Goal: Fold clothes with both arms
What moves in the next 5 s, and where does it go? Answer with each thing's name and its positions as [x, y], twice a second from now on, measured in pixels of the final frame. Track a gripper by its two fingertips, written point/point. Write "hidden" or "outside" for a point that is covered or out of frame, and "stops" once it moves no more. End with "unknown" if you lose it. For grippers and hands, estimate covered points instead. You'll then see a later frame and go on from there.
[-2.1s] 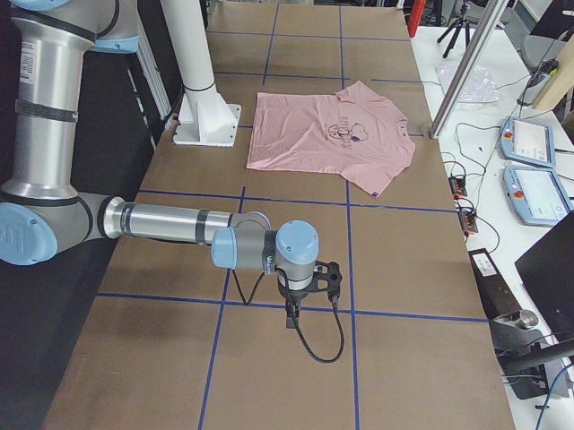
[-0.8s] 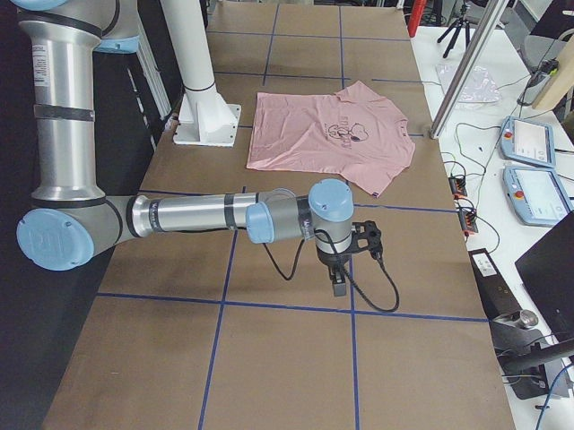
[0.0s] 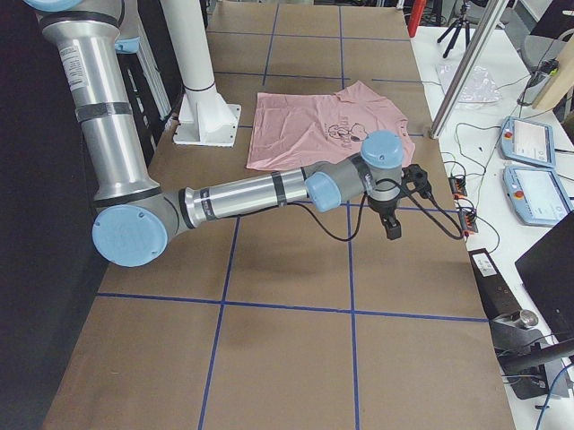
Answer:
robot's left gripper: [371, 2]/[361, 9] [365, 25]/[355, 30] [365, 26]/[355, 31] [365, 26]/[355, 32] [365, 27]/[355, 32] [365, 27]/[355, 32] [365, 27]/[355, 32] [365, 27]/[354, 32] [365, 27]/[354, 32] [365, 28]/[355, 33] [365, 44]/[359, 50]
robot's right gripper: [378, 210]/[390, 236] [388, 173]/[394, 195] [386, 175]/[388, 193] [379, 182]/[380, 195] [377, 186]/[378, 197] [376, 189]/[376, 200] [376, 192]/[377, 195] [381, 167]/[381, 167] [375, 145]/[375, 145] [376, 130]/[375, 139] [391, 129]/[394, 146]

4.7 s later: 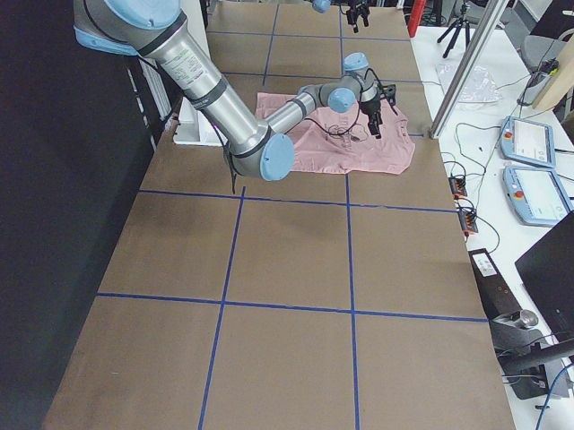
robot's left gripper: [365, 30]/[356, 36] [364, 53]/[360, 58] [359, 74]/[359, 79] [358, 81]/[358, 86] [357, 83]/[357, 88] [357, 85]/[357, 88] [359, 84]/[359, 84] [361, 87]/[361, 87] [361, 99]/[362, 101] [357, 89]/[358, 99] [334, 74]/[331, 81]
robot's right gripper: [380, 126]/[379, 138] [395, 137]/[400, 155] [394, 156]/[402, 177] [393, 158]/[401, 178] [393, 158]/[401, 179] [393, 158]/[401, 179] [393, 158]/[401, 179] [394, 159]/[401, 179] [393, 159]/[401, 179] [392, 151]/[398, 172] [346, 129]/[346, 149]

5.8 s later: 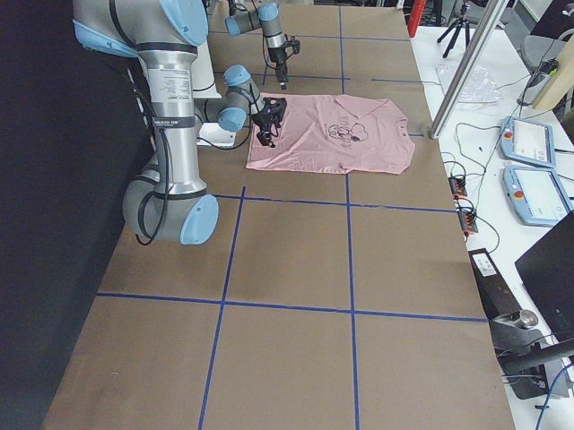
robot's left gripper: [287, 85]/[284, 92] [272, 90]/[271, 97] [265, 94]/[264, 99] [263, 96]/[262, 100] [262, 98]/[262, 98] [262, 98]/[262, 98] [262, 99]/[262, 99] [262, 99]/[262, 99] [262, 98]/[262, 99] [262, 98]/[262, 98] [261, 91]/[261, 91]
robot's right gripper: [279, 129]/[274, 147] [273, 131]/[267, 150] [273, 131]/[267, 150] [273, 131]/[267, 150] [272, 132]/[267, 151] [266, 142]/[260, 158] [256, 155]/[251, 168] [253, 161]/[248, 171] [252, 164]/[248, 173] [251, 168]/[251, 168] [252, 158]/[252, 158]

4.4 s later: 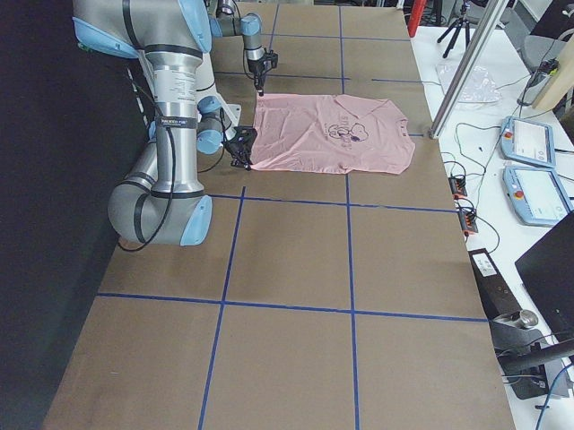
robot's left gripper: [262, 98]/[262, 98] [261, 94]/[261, 95] [258, 69]/[258, 69] [264, 50]/[264, 50] [293, 59]/[293, 59] [320, 67]/[320, 67] [342, 74]/[342, 74] [365, 79]/[365, 84] [367, 69]/[364, 80] [343, 73]/[340, 82] [313, 86]/[311, 93]
robot's right gripper: [252, 165]/[249, 171] [252, 162]/[252, 163] [247, 133]/[247, 133] [247, 107]/[247, 107] [283, 109]/[283, 109] [326, 126]/[325, 126] [352, 138]/[352, 138] [384, 161]/[383, 165] [388, 151]/[387, 166] [378, 145]/[378, 161] [377, 144]/[377, 161]

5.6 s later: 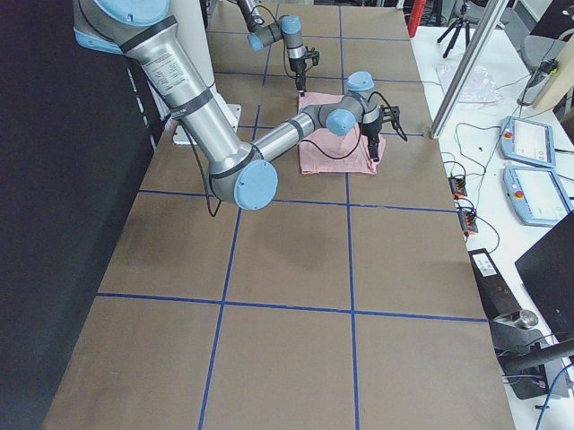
pink T-shirt: [340, 133] [340, 133] [340, 133] [339, 132] [341, 130] [353, 118] [366, 106] stops
robot's left gripper: [304, 94]/[303, 99] [304, 95]/[303, 99] [302, 97]/[301, 100] [301, 98]/[301, 98] [316, 87]/[316, 87] [361, 72]/[361, 72] [390, 71]/[390, 71] [387, 61]/[384, 69] [385, 57]/[381, 68] stops
robot's right gripper: [376, 144]/[376, 161] [376, 145]/[376, 162] [376, 146]/[376, 163] [376, 147]/[375, 164] [376, 146]/[375, 163] [375, 146]/[375, 163] [375, 145]/[375, 162] [368, 132]/[367, 148] [353, 125]/[351, 137] [343, 124]/[341, 133] [338, 126]/[336, 132]

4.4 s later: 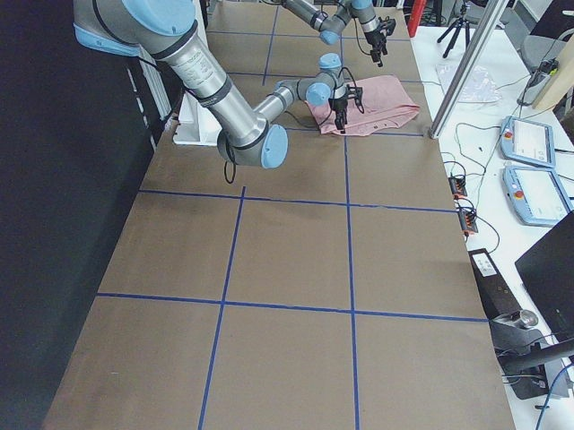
pink T-shirt: [364, 107] [364, 107] [364, 107] [360, 110] [357, 113] [352, 116] [332, 126] [324, 130] stops
robot's left gripper: [385, 58]/[380, 69] [384, 58]/[380, 69] [383, 59]/[379, 70] [383, 60]/[378, 71] [383, 60]/[378, 71] [381, 62]/[377, 73] [375, 65]/[372, 75] [336, 78]/[334, 84] [291, 92]/[290, 98] [276, 100]/[276, 106] [269, 103]/[269, 108]
robot's right gripper: [345, 124]/[343, 134] [338, 125]/[337, 131] [337, 129]/[335, 135] [336, 131]/[335, 135] [334, 132]/[334, 133] [317, 139]/[317, 140] [286, 142]/[286, 142] [274, 144]/[274, 145] stops

